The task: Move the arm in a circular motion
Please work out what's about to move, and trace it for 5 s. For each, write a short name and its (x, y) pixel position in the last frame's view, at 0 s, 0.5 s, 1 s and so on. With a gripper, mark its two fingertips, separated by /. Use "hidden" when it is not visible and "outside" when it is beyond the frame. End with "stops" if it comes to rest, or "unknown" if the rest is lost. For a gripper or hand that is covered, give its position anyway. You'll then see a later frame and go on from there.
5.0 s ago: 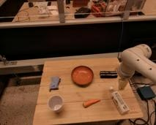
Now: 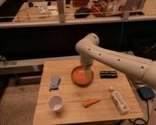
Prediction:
robot's right gripper: (88, 80)/(82, 65) (89, 80)/(83, 65) (91, 80)/(84, 66) (92, 81)/(85, 66) (93, 81)/(86, 67) (94, 81)/(87, 67) (95, 81)/(88, 67) (95, 82)/(88, 68) (96, 82)/(88, 68) stops

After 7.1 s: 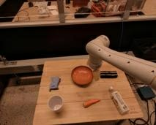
robot's right gripper: (96, 82)/(88, 68) (96, 82)/(88, 68) (100, 82)/(92, 68) (110, 88)/(102, 72) (103, 93)/(94, 77) (88, 98)/(76, 82) (84, 91)/(71, 77) stops

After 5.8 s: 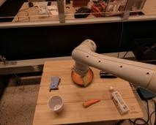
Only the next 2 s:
robot's right gripper: (85, 86)/(72, 73) (86, 84)/(75, 71) (98, 81)/(88, 68) (103, 87)/(94, 73) (94, 99)/(87, 82)

